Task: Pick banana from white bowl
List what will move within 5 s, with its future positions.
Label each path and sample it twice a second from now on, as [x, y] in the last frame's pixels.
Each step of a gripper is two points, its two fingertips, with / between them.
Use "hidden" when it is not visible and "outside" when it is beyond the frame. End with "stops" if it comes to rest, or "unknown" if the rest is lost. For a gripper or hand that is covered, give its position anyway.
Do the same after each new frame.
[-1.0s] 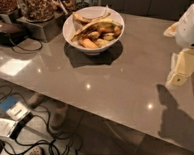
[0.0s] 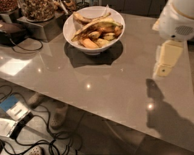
robot gripper with yellow fingers: [157, 79]/[153, 29] [144, 68]/[139, 26] [134, 62]/[131, 22] [126, 54]/[125, 18] [122, 50]/[122, 15] [117, 39]/[117, 10] [113, 34]/[113, 8] [110, 31]/[110, 8] [107, 28]/[107, 8] [107, 27]/[106, 10] [106, 30]/[106, 13]

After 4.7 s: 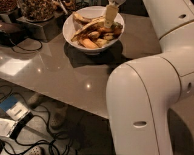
large brown-spotted banana: [95, 27] [95, 27] [95, 27] [95, 27] [94, 26] [94, 26] [94, 26] [94, 24] [94, 21] [95, 19] [95, 19]
robot gripper with yellow fingers: [107, 28]/[106, 10] [105, 31]/[105, 14] [104, 32]/[105, 16] [104, 32]/[105, 18] [104, 29]/[105, 20] [104, 29]/[105, 20] [104, 29]/[105, 19] [103, 28]/[105, 18] [105, 25]/[107, 15] [107, 23]/[108, 13] [107, 23]/[109, 14]

